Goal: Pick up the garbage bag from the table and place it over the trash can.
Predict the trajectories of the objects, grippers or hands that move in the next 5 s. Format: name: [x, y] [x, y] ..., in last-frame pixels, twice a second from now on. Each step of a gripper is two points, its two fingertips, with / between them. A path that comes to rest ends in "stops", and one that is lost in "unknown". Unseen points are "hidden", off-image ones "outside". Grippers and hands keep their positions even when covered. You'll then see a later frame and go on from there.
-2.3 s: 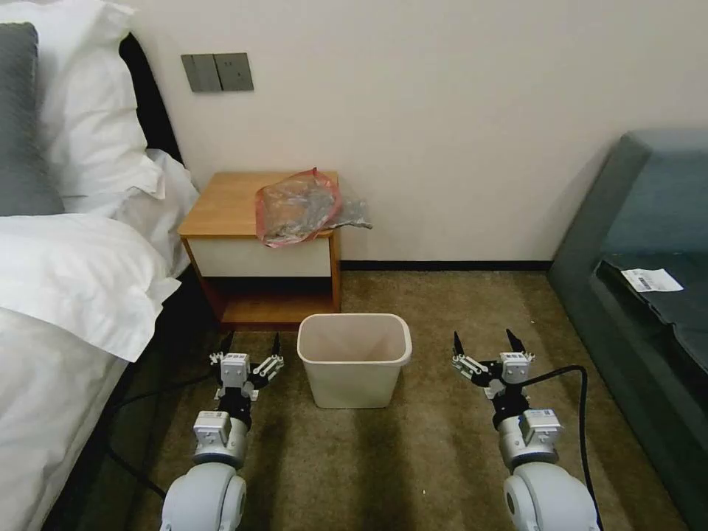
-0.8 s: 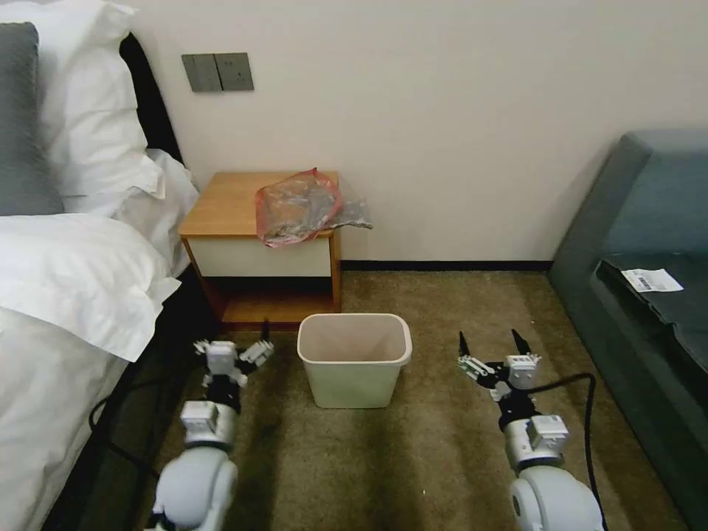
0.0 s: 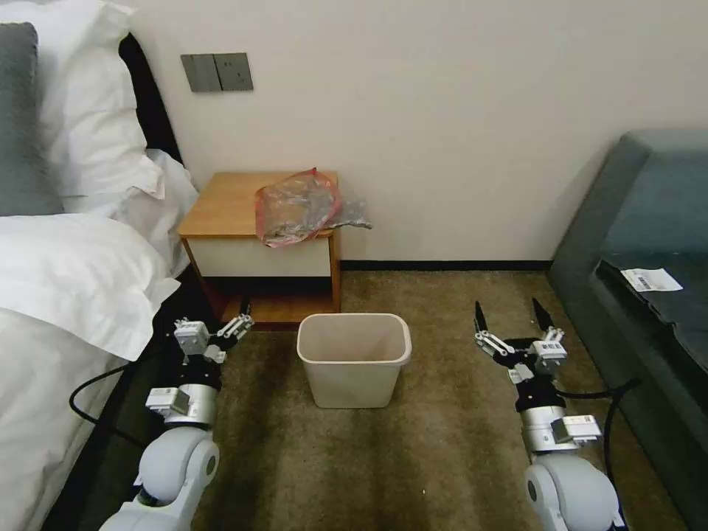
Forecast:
translucent garbage bag with red drawstring: [306, 208] [306, 208] [306, 208] [306, 208] [306, 208] [306, 208] [306, 207] [299, 211] [280, 233] [275, 275] [290, 306]
robot's left gripper: [201, 295]/[249, 292] [198, 293]/[249, 292] [201, 299]/[250, 297] [205, 304]/[253, 300] [209, 311]/[255, 306] [211, 312]/[258, 308] [209, 314]/[256, 309] [208, 316]/[256, 311] [208, 325]/[255, 319] [207, 326]/[253, 320] [204, 323]/[250, 315]
robot's right gripper: [527, 298]/[473, 301] [451, 270]/[405, 281] [407, 227]/[375, 258] [369, 202]/[356, 239] [361, 187]/[350, 224] [352, 198]/[345, 224] [350, 208]/[349, 213] [345, 208]/[345, 208] [330, 224]/[330, 225] [328, 263]/[328, 263] [342, 298]/[342, 298]

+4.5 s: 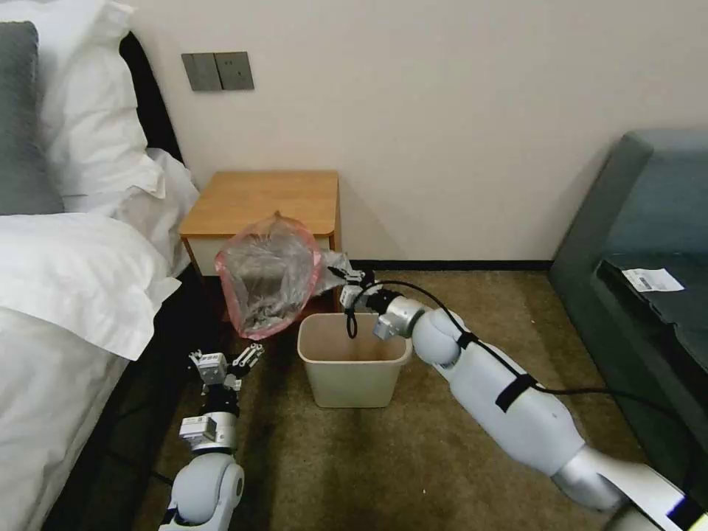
translucent garbage bag with red drawstring: [275, 275] [290, 306] [300, 322] [310, 339] [310, 342] [311, 346] stops
robot's left gripper: [207, 326]/[253, 320] [204, 323]/[250, 315] [175, 313]/[222, 298] [185, 312]/[231, 299] [192, 314]/[238, 301] [193, 313]/[239, 301] [196, 313]/[241, 301] [204, 313]/[249, 303] [219, 312]/[261, 301] [246, 335]/[292, 327] [265, 343]/[308, 336]
robot's right gripper: [328, 263]/[328, 263] [342, 298]/[342, 298] [351, 326]/[351, 326] [359, 322]/[359, 322] [361, 328]/[361, 329] [369, 317]/[365, 338] [386, 305]/[379, 347] [415, 291]/[406, 336] [416, 257]/[387, 297] [409, 244]/[373, 279] [412, 242]/[373, 276]

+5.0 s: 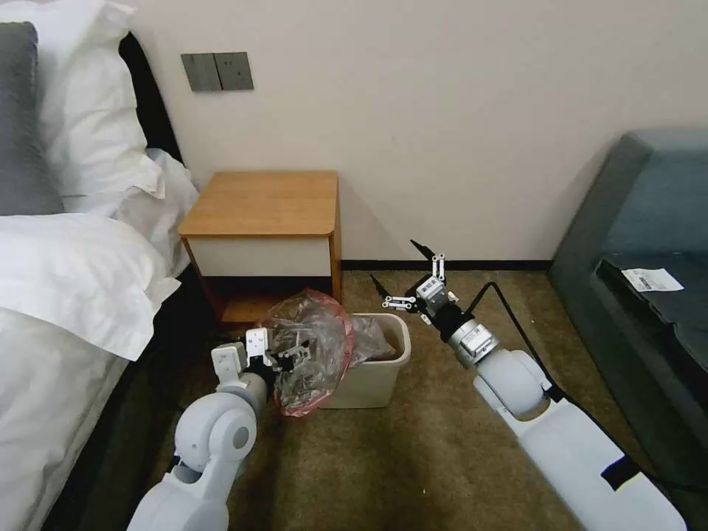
translucent garbage bag with red drawstring: [315, 348] [317, 349] [321, 350] [323, 349] [319, 352] [314, 356] [302, 340] [284, 325] [279, 336] [274, 332] [272, 328]
beige plastic trash can: [354, 358] [354, 358] [354, 358] [353, 358] [351, 363] [347, 365] [333, 343] [317, 323] [313, 332] [310, 327] [308, 323]
robot's left gripper: [265, 343]/[308, 336] [269, 353]/[308, 344] [276, 355]/[314, 345] [282, 354]/[313, 346] [293, 354]/[308, 350] [298, 353]/[299, 353] [271, 323]/[273, 323] [255, 313]/[257, 313] [252, 331]/[253, 330] [243, 317]/[245, 317] [242, 317]/[244, 317]
robot's right gripper: [412, 242]/[373, 276] [417, 248]/[377, 281] [416, 249]/[375, 282] [418, 249]/[377, 283] [418, 247]/[376, 282] [417, 247]/[375, 282] [399, 250]/[353, 274] [352, 265]/[310, 283] [334, 274]/[294, 292] [328, 266]/[291, 280] [310, 271]/[286, 279]

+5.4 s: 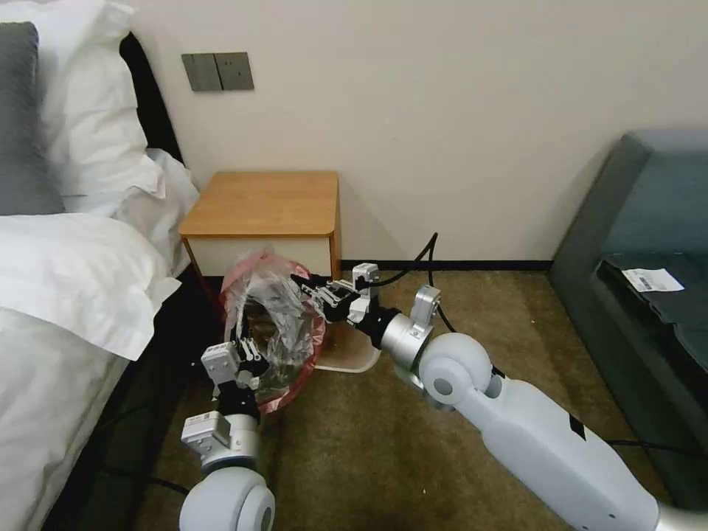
translucent garbage bag with red drawstring: [272, 327] [273, 326] [273, 324] [281, 320] [288, 316] [296, 313] [307, 311] [313, 311] [319, 311] [324, 311] [321, 305]
beige plastic trash can: [308, 323] [303, 321] [298, 319] [294, 311] [292, 303] [297, 304] [304, 309] [311, 311] [317, 314] [322, 314] [319, 306]
robot's left gripper: [242, 316]/[244, 316] [238, 315]/[240, 314] [226, 309]/[227, 309] [213, 299]/[215, 298] [213, 298]/[215, 297] [217, 296]/[219, 295] [221, 297]/[222, 296] [223, 300]/[224, 299] [245, 318]/[246, 317] [253, 318]/[255, 316] [241, 302]/[243, 301]
robot's right gripper: [302, 274]/[295, 277] [300, 275]/[300, 276] [328, 269]/[328, 270] [358, 271]/[358, 271] [369, 278]/[369, 278] [374, 287]/[374, 287] [387, 301]/[387, 301] [382, 312]/[382, 312] [376, 308]/[376, 308] [377, 308]/[377, 309] [397, 280]/[389, 287]

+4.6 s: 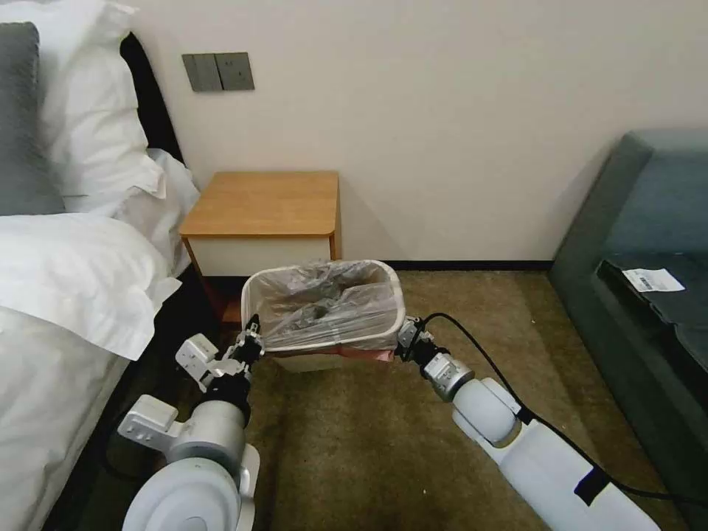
translucent garbage bag with red drawstring: [324, 311] [320, 303] [315, 301] [304, 309] [300, 317] [301, 320] [300, 320] [300, 319] [309, 317] [320, 322] [326, 324]
beige plastic trash can: [323, 314] [317, 304] [312, 300] [302, 309] [299, 316] [299, 318] [295, 318] [294, 317] [304, 316] [312, 322] [316, 324]
robot's left gripper: [254, 318]/[255, 316] [242, 302]/[243, 301] [244, 306]/[245, 305] [236, 304]/[238, 302] [238, 298]/[240, 298] [242, 302]/[244, 301] [243, 303]/[245, 302] [244, 300]/[246, 300] [252, 297]/[254, 297] [264, 309]/[267, 309] [269, 308]/[271, 308]
robot's right gripper: [378, 307]/[378, 307] [402, 274]/[390, 284] [421, 264]/[384, 290] [447, 220]/[395, 250] [346, 267]/[329, 294] [304, 304]/[304, 305] [305, 310]/[305, 310] [293, 315]/[293, 315] stops

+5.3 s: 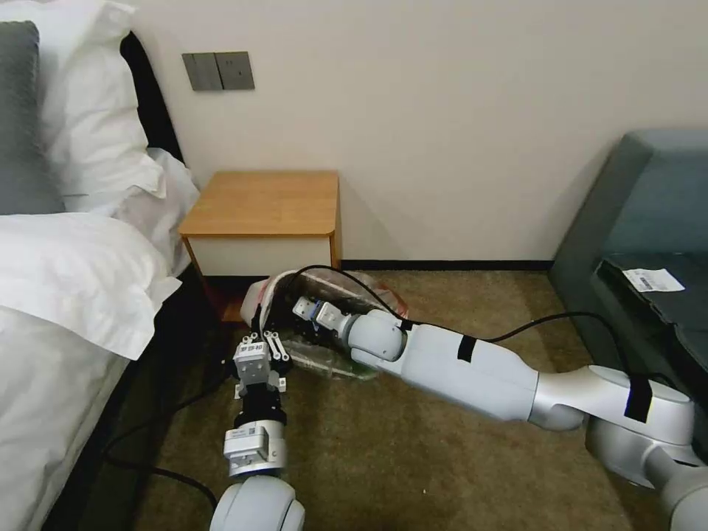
translucent garbage bag with red drawstring: [326, 323] [314, 326] [311, 333] [317, 337] [330, 350] [344, 363] [344, 362] [339, 355] stops
beige plastic trash can: [315, 322] [306, 326] [307, 333] [313, 339] [327, 353] [340, 368] stops
robot's left gripper: [262, 305]/[264, 304] [254, 310]/[257, 310] [253, 316]/[255, 316] [247, 319]/[249, 319] [269, 337]/[271, 336] [283, 357]/[285, 356] [282, 362]/[285, 361] [272, 369]/[297, 356] [257, 367]/[298, 350] [229, 345]/[276, 330] [236, 320]/[280, 321]
robot's right gripper: [293, 312]/[293, 312] [289, 308]/[289, 308] [296, 324]/[296, 324] [278, 324]/[277, 324] [366, 263]/[366, 263] [399, 257]/[399, 257] [401, 257]/[384, 264] [413, 259]/[369, 277] [414, 266]/[366, 284] [427, 282]/[379, 294] [436, 318]/[390, 324]

